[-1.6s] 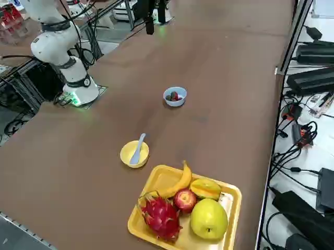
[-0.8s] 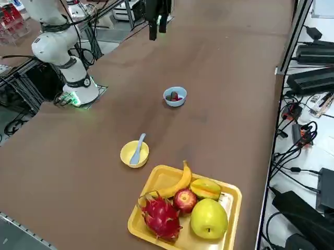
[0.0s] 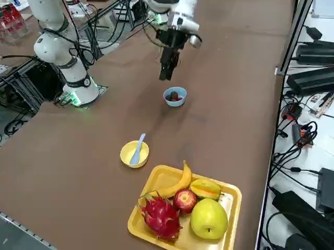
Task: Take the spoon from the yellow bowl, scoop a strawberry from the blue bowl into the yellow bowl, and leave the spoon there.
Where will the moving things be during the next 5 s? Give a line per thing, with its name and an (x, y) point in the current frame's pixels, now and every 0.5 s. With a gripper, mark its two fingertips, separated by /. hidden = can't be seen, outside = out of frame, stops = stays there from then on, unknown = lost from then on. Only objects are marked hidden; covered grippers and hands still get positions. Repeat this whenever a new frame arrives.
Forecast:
gripper: (161, 80)/(168, 80) (152, 101)/(158, 105) (148, 117)/(154, 123) (144, 125)/(149, 131) (141, 129)/(145, 136) (142, 132)/(145, 139) (141, 133)/(144, 140) stops

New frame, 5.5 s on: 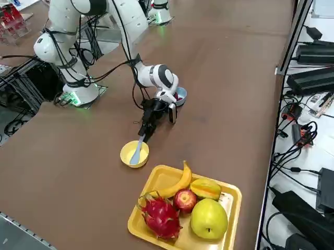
light blue spoon: (137, 151) (137, 151) (137, 151) (137, 151) (137, 151) (137, 151) (140, 145) (150, 123) (160, 101) (170, 85) (181, 77)
gripper: (140, 136)/(142, 142) (140, 136)/(142, 142) (140, 136)/(142, 142) (140, 137)/(141, 142) (140, 137)/(141, 141) (141, 138)/(141, 140) (142, 136)/(143, 138) (150, 124)/(150, 125) (159, 93)/(159, 94) (171, 70)/(172, 70) (180, 66)/(181, 66)

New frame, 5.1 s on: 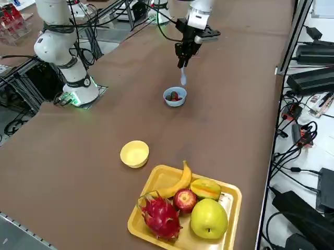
light blue spoon: (183, 75) (184, 80) (184, 84) (183, 85) (181, 86) (179, 86) stops
gripper: (181, 67)/(182, 67) (182, 71)/(184, 71) (179, 75)/(181, 75) (178, 76)/(180, 76) (177, 77)/(179, 77) (174, 79)/(177, 79) (173, 80)/(175, 80) (171, 80)/(173, 80) (171, 80)/(173, 80) (174, 80)/(175, 80) (176, 79)/(177, 79)

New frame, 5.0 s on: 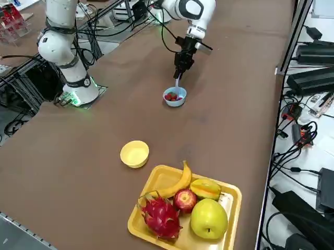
light blue spoon: (177, 87) (177, 87) (177, 87) (177, 87) (177, 86) (177, 86) (177, 85) (176, 83) (173, 81) (168, 80) (162, 85)
red strawberry: (172, 96) (172, 96) (173, 97) (174, 97) (175, 96) (176, 95) (177, 94) (175, 92) (172, 89) (167, 88) (159, 93)
gripper: (176, 79)/(177, 79) (176, 78)/(177, 78) (176, 78)/(176, 79) (176, 78)/(177, 79) (176, 78)/(177, 79) (177, 76)/(177, 77) (177, 76)/(177, 77) (176, 74)/(177, 76) (174, 69)/(175, 70) (171, 68)/(171, 70) (167, 72)/(167, 74)

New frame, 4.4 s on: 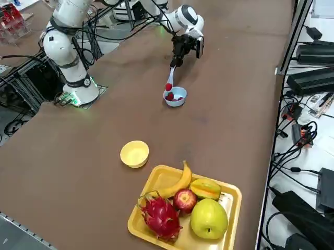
light blue spoon: (170, 79) (163, 84) (157, 89) (151, 100) (146, 117) (142, 124) (139, 132) (138, 132) (138, 132) (137, 132) (138, 139)
red strawberry: (169, 87) (161, 92) (153, 97) (147, 109) (141, 126) (138, 134) (135, 142) (135, 148) (135, 154) (135, 160) (135, 160)
gripper: (172, 67)/(172, 69) (168, 71)/(168, 73) (161, 76)/(161, 77) (155, 85)/(155, 87) (150, 103)/(150, 105) (147, 113)/(147, 113) (146, 120)/(145, 120) (146, 123)/(145, 123) (148, 120)/(147, 120) (146, 120)/(146, 120) (145, 126)/(145, 126)

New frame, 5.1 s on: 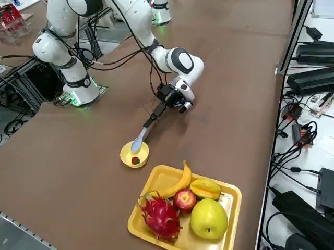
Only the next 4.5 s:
light blue spoon: (138, 141) (138, 143) (138, 146) stops
gripper: (145, 127)/(145, 127) (144, 130)/(144, 131) (145, 133)/(145, 134) (149, 129)/(151, 132) (158, 120)/(161, 121) (163, 104)/(168, 103) (160, 88)/(169, 82) (158, 70)/(169, 61) (158, 48)/(170, 35) (150, 31)/(162, 19)

